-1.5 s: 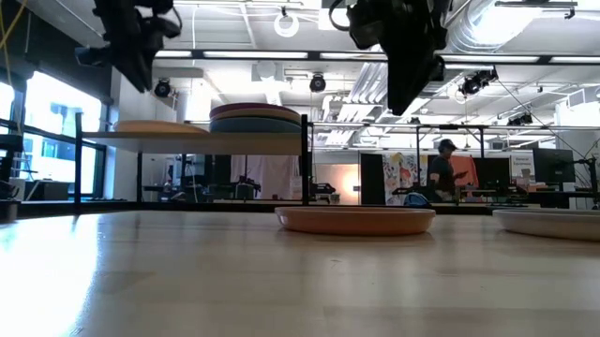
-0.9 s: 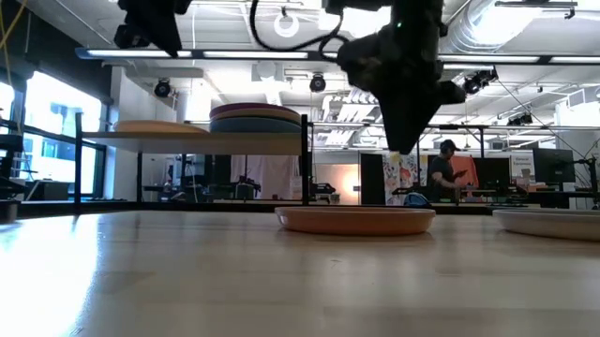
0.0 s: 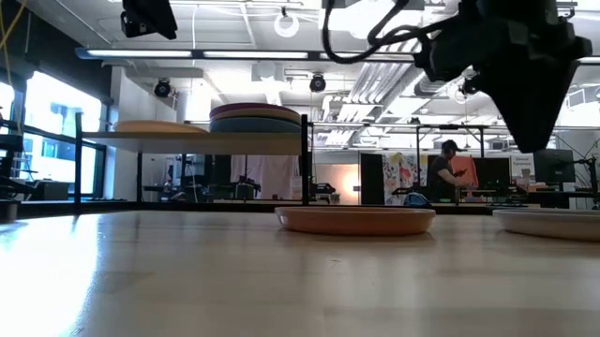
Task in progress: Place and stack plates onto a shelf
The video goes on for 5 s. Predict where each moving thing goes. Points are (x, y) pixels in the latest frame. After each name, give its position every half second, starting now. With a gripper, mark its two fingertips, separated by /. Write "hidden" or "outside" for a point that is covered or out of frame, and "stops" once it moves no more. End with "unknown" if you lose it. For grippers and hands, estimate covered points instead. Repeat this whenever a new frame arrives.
beige plate: (574, 224) (574, 224) (574, 224) (570, 209) (559, 171) (536, 126) (461, 55) (407, 13) (399, 3) (412, 2) (424, 1)
robot's left gripper: (175, 39)/(175, 34) (175, 39)/(175, 34) (175, 40)/(176, 35) (182, 57)/(184, 52) (200, 69)/(202, 65) (216, 67)/(218, 63) (256, 5)/outside outside outside outside outside
robot's right gripper: (525, 155)/(532, 153) (557, 194)/(567, 188) (590, 243)/(598, 235) (598, 244)/(598, 243) (581, 181)/(581, 181) (555, 76)/(555, 76) outside outside outside outside outside

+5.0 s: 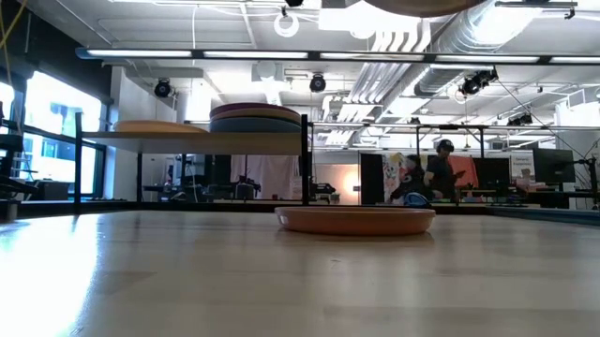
beige plate: (424, 1) (408, 1) (393, 2) (377, 2) (363, 5) (335, 11) (250, 31) (188, 53) (162, 78) (157, 96) (159, 106)
robot's left gripper: outside outside outside outside outside outside outside (179, 25)/(180, 25) (164, 62)/(164, 62) (162, 87)/(161, 88) (166, 106)/(165, 107)

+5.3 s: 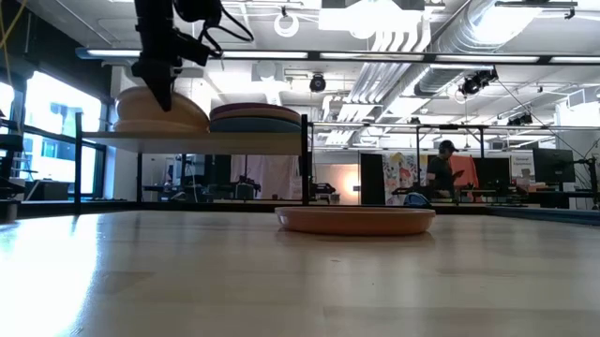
beige plate: (162, 110) (161, 114) (159, 119) (157, 124) stops
robot's left gripper: (169, 110)/(168, 111) (171, 113)/(170, 115) (167, 115)/(168, 115) (172, 103)/(175, 103) (199, 78)/(202, 68) (240, 24)/(240, 7) (239, 19)/(239, 1) (239, 20)/(239, 1) (239, 20)/(239, 2) (241, 27)/(243, 10) (241, 27)/(243, 10)
robot's right gripper: outside outside outside outside (465, 8)/(459, 36) outside outside outside outside outside outside

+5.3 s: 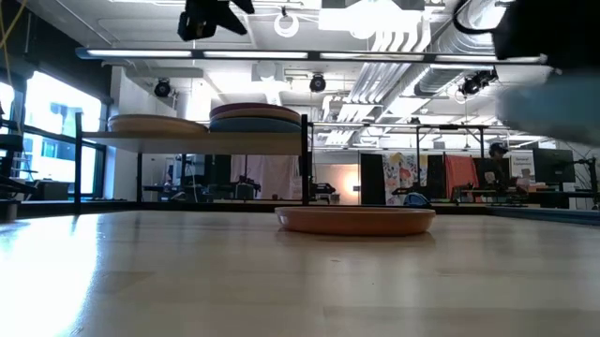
pale green plate: (579, 110) (460, 73) (410, 106) (394, 110) (383, 93) (369, 88) (353, 99) (301, 76) (239, 52) (193, 53) (180, 75)
robot's left gripper: (245, 33)/(251, 15) (280, 60)/(290, 44) (297, 71)/(308, 54) (307, 91)/(319, 75) (307, 104)/(320, 90) (311, 100)/(317, 93) (310, 100)/(313, 96) (258, 74)/(261, 71) (205, 47)/(208, 45) (155, 41)/(158, 39) (136, 64)/(140, 63)
robot's right gripper: outside (464, 106)/(464, 106) (437, 118)/(437, 118) (424, 125)/(424, 125) (423, 119)/(423, 119) (410, 110)/(410, 110) (410, 107)/(411, 110) (405, 82)/(410, 99) stops

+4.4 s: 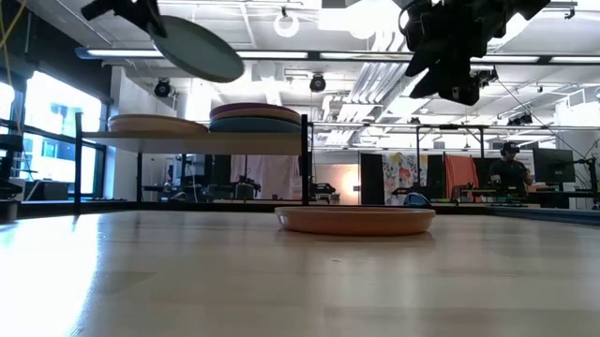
pale green plate: (196, 49) (182, 71) (169, 93) (163, 102) (163, 104) (159, 115) stops
robot's left gripper: (163, 41)/(166, 39) (136, 59)/(140, 58) (133, 81)/(137, 80) (130, 87)/(134, 86) (129, 89)/(138, 87) (109, 89)/(121, 88) (102, 90)/(114, 90) (112, 101)/(123, 101) (118, 105)/(128, 106) stops

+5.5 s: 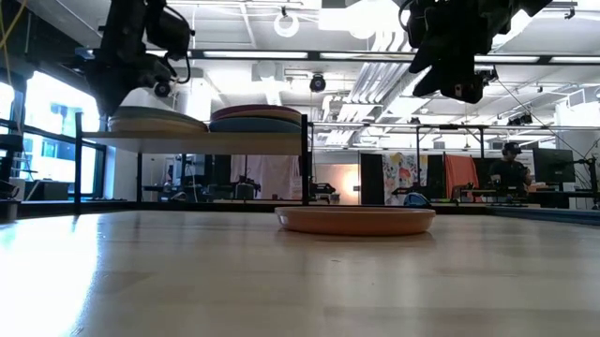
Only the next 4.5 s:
orange plate: (355, 220) (355, 220) (355, 220) (355, 220) (355, 220) (355, 220) (355, 220) (358, 221) (375, 223) (399, 225)
robot's left gripper: (101, 116)/(107, 117) (112, 107)/(114, 108) (116, 115)/(116, 115) (116, 97)/(116, 97) (184, 67)/(184, 67) (221, 42)/(221, 42) (235, 77)/(235, 77) (250, 107)/(250, 107) stops
robot's right gripper: (411, 76)/(415, 94) (411, 76)/(415, 94) (409, 78)/(413, 95) (423, 93)/(429, 109) (434, 146)/(445, 157) (423, 190)/(435, 196) (417, 213)/(428, 216) (413, 225)/(424, 228) (420, 227)/(421, 227) (427, 227)/(427, 227)

